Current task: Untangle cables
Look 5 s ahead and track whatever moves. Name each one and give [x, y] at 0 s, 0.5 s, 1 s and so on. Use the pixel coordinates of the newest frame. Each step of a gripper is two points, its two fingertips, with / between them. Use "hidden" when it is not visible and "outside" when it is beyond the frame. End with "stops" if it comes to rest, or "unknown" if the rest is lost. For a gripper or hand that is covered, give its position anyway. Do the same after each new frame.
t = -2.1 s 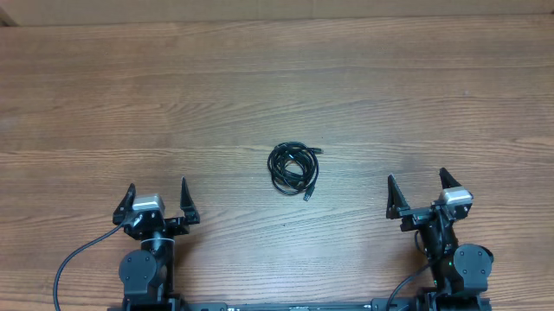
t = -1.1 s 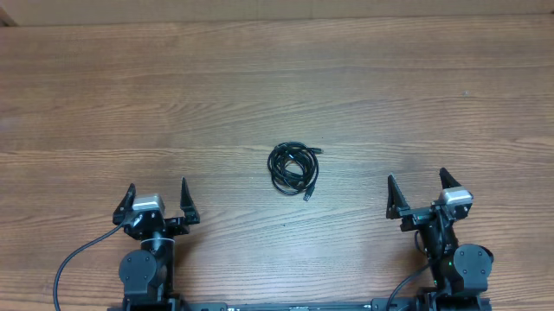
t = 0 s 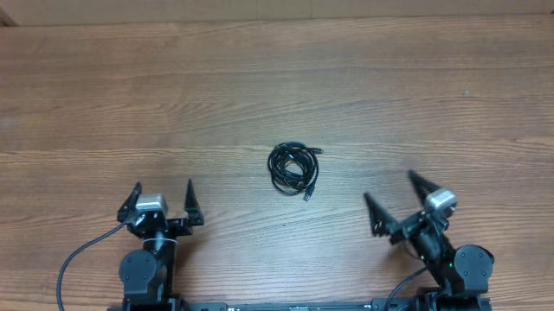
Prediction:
thick black cable with silver plug: [293, 167] [293, 167] [293, 167] [293, 167] [287, 160] [281, 153] [277, 153] [276, 162] [270, 170] [270, 177] [270, 179]
black cable with black plugs: [293, 170] [293, 170] [293, 170] [293, 170] [287, 164] [281, 158] [278, 159] [277, 171] [273, 175] [253, 193] [249, 196]
thin black cable with white tag: [294, 168] [294, 168] [294, 168] [294, 168] [289, 162] [283, 157] [281, 158] [286, 171] [287, 172] stops
robot's left gripper: [144, 183]/[190, 181] [179, 170]/[221, 194] [201, 150]/[236, 150] [250, 171]/[286, 161] [271, 173]/[282, 169] [279, 164]/[280, 164] [295, 105]/[295, 105] [275, 121]/[275, 121] [276, 129]/[276, 129] [252, 132]/[265, 131] [188, 144]/[234, 131]
robot's right gripper: [365, 195]/[402, 173] [370, 213]/[396, 177] [373, 163]/[402, 160] [333, 172]/[358, 183] [328, 174]/[356, 185] [328, 172]/[357, 184] [325, 174]/[356, 185] [316, 169]/[341, 181] [309, 157]/[326, 169] [308, 153]/[325, 168] [290, 165]/[317, 172]

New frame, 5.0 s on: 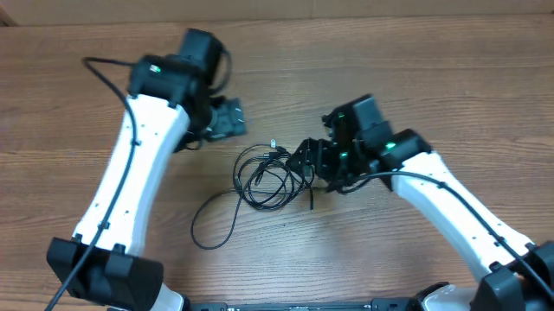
thick black cable with silver plug: [270, 179] [270, 177] [273, 105] [341, 79] [322, 103] [345, 117] [320, 117] [303, 117] [303, 110] [308, 109] [309, 98]
black cable with black plugs: [249, 196] [249, 196] [263, 168] [329, 168] [324, 203] [321, 220] [322, 221] [322, 221] [322, 221] [322, 221] [314, 214]
thin black cable with white tag: [287, 176] [287, 176] [302, 162] [314, 162] [349, 241] [345, 239] stops
robot's left gripper: [188, 144]/[234, 131] [155, 161]/[198, 137] [156, 161]/[199, 137] [164, 158]/[208, 136] [172, 161]/[215, 140] [213, 149]/[246, 138] [249, 116]/[275, 123] [286, 87]/[302, 98] [307, 86]/[315, 90] [308, 86]/[314, 89] [310, 82]/[310, 82]
robot's right gripper: [290, 165]/[317, 172] [284, 163]/[285, 164] [267, 50]/[267, 50] outside outside outside [314, 11]/[314, 11] [285, 18]/[285, 18] [283, 13]/[283, 13] [292, 8]/[292, 8] [305, 5]/[318, 27]

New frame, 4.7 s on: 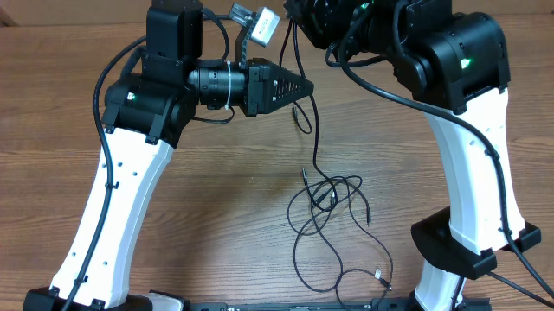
thick black cable with silver plug: [310, 111] [308, 89] [297, 74] [258, 78] [225, 38] [151, 45] [87, 69] stops
black cable with black plugs: [322, 221] [309, 209] [293, 196] [273, 181] stops
robot's left gripper: [310, 86]/[311, 87] [307, 60]/[307, 60] outside outside outside [44, 4]/outside [41, 94]/[65, 67] [110, 110]/[140, 88] [170, 141]/[212, 136] [154, 149]/[204, 136] [204, 208]/[235, 197]
robot's right gripper: [291, 9]/[291, 9] [374, 3]/[408, 49] [418, 9]/[461, 47] [392, 16]/[437, 48] stops

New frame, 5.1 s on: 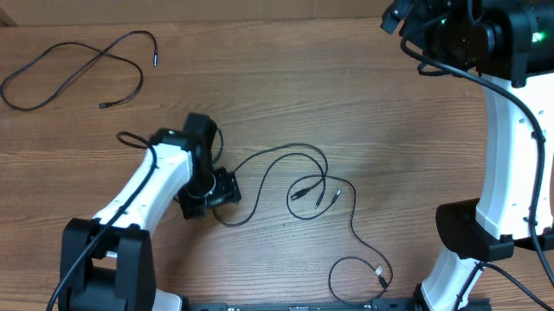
black cable with black plugs: [273, 181] [273, 181] [274, 162] [203, 60] [229, 108] [156, 134] [122, 145] [87, 156] [74, 160] stops
robot's left gripper: [205, 215]/[236, 203] [214, 221]/[227, 215] [215, 163]/[215, 162] [196, 5]/[196, 5] [189, 33]/[189, 33] [115, 76]/[115, 76] [42, 103]/[42, 103] outside outside/[5, 123] [30, 202]/[57, 169] [38, 172]/[39, 171]

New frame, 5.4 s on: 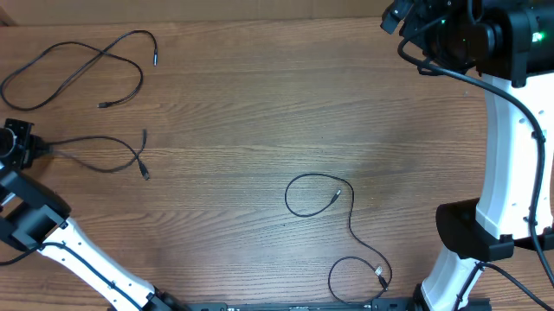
black cable with black plugs: [74, 153] [74, 153] [74, 153] [74, 153] [74, 153] [74, 153] [74, 153] [81, 156] [85, 149] [85, 155] [84, 161]
robot's left gripper: [52, 148]/[52, 147] [51, 139]/[51, 134] [70, 142]/[73, 129] [116, 145]/[143, 122] [45, 146]/[82, 110] [67, 198]/[89, 164] [110, 186]/[124, 163] [120, 165]/[120, 165] [131, 146]/[132, 146] [128, 156]/[139, 120] [209, 146]/[235, 129]

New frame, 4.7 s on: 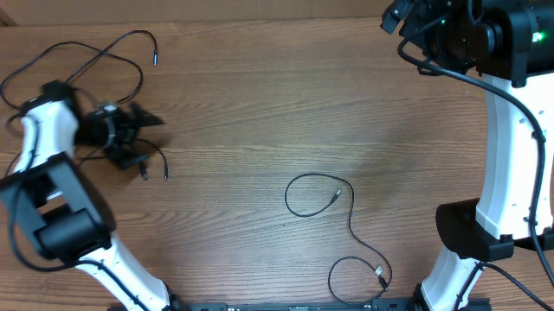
thin black cable with white tag: [341, 232] [341, 232] [341, 232] [341, 232] [341, 232] [341, 232] [336, 221] [322, 170] [304, 143] [298, 145] [297, 145]
robot's left gripper: [150, 154]/[168, 123] [234, 152]/[264, 143] [236, 162]/[273, 156] [223, 165]/[260, 158] [230, 163]/[267, 158] [231, 162]/[267, 157] [234, 163]/[268, 159] [248, 144]/[281, 144] [269, 111]/[295, 117] [297, 100]/[310, 107] [303, 99]/[310, 103]
robot's right gripper: [390, 17]/[436, 48] [390, 17]/[436, 48] [379, 23]/[428, 45] [388, 121]/[440, 135] [352, 205]/[382, 212] [336, 212]/[357, 215] [337, 212]/[337, 212] [312, 90]/[312, 90] [310, 67]/[310, 67] [303, 71]/[303, 71] [303, 71]/[303, 71]

